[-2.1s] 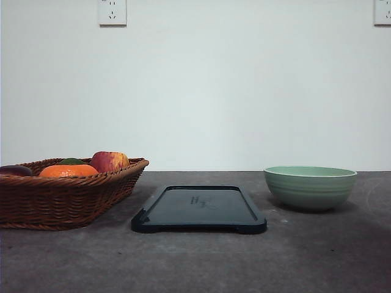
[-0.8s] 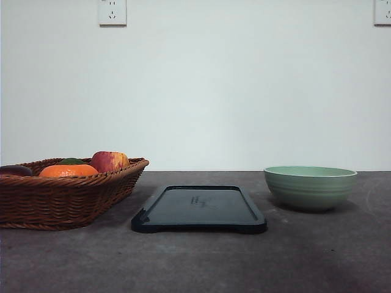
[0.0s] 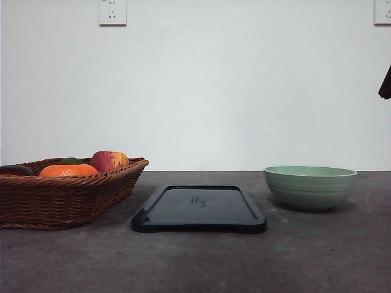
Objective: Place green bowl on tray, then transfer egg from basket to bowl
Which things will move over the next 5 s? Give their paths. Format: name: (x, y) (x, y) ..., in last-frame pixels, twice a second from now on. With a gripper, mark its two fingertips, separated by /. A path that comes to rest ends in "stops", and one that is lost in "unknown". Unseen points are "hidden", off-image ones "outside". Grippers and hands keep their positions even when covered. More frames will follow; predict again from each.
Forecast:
green ribbed bowl: (310, 188) (310, 188) (310, 188) (310, 188) (310, 188) (308, 184) (291, 157) (235, 107) (209, 138) (203, 166) (199, 184)
robot's right gripper: (369, 93)/(390, 103) (366, 94)/(387, 102) (341, 131)/(360, 136) (337, 172)/(355, 176) (344, 184)/(346, 184) (345, 180)/(345, 180) (283, 111)/(283, 111) (252, 126)/(252, 126) (234, 160)/(235, 160) (230, 179)/(232, 180) (221, 148)/(231, 151)

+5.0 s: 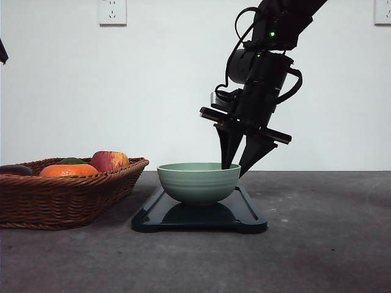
brown egg: hidden hidden hidden hidden hidden hidden hidden hidden hidden (68, 160) (84, 96)
robot's left gripper: outside/(2, 63) outside/(2, 63) outside/(0, 64) outside/(11, 68) (33, 94)/(59, 84) (59, 149)/(85, 143) (63, 175)/(88, 171) (65, 186)/(90, 183) (72, 189)/(85, 187) (68, 187)/(81, 185) (78, 86)/(90, 82)
robot's right gripper: (223, 179)/(233, 181) (225, 109)/(235, 112) (259, 87)/(270, 91) (330, 104)/(343, 107) (340, 101)/(353, 104) (342, 100)/(356, 103) stops

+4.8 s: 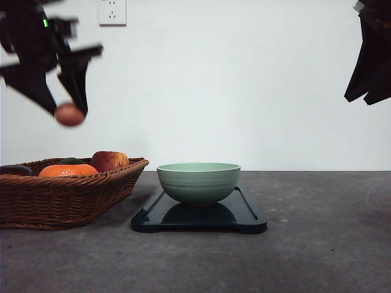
brown egg: (70, 114) (112, 60) (174, 90) (190, 136) (199, 167) hidden hidden hidden hidden hidden hidden
robot's left gripper: (71, 120)/(83, 117) (113, 62)/(123, 55) (175, 91)/(186, 85) (202, 133)/(213, 129) (198, 166)/(210, 164) (200, 182)/(223, 179) (197, 160)/(220, 156) (172, 90)/(195, 81) (68, 89)/(93, 78) (6, 95)/(36, 83) (9, 101)/(9, 101)
robot's right gripper: (345, 101)/(359, 104) (345, 101)/(359, 104) (345, 101)/(359, 104) (345, 101)/(359, 104) (346, 102)/(360, 105) (346, 102)/(360, 105) (348, 105)/(362, 108) (348, 105)/(362, 108) (348, 105)/(362, 107) (347, 104)/(361, 107) (355, 110)/(356, 110)

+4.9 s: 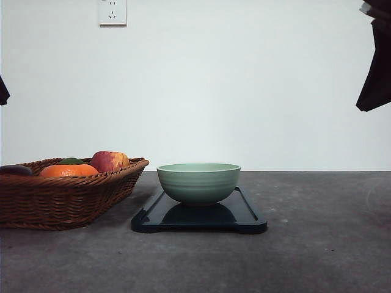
robot's left gripper: (10, 101)/(10, 101) (9, 100)/(9, 100) outside outside stops
robot's right gripper: (356, 110)/(357, 110) (355, 110)/(356, 110) (355, 110)/(356, 110) (355, 110)/(356, 110) (355, 110)/(356, 110) (357, 78)/(358, 78) outside outside stops

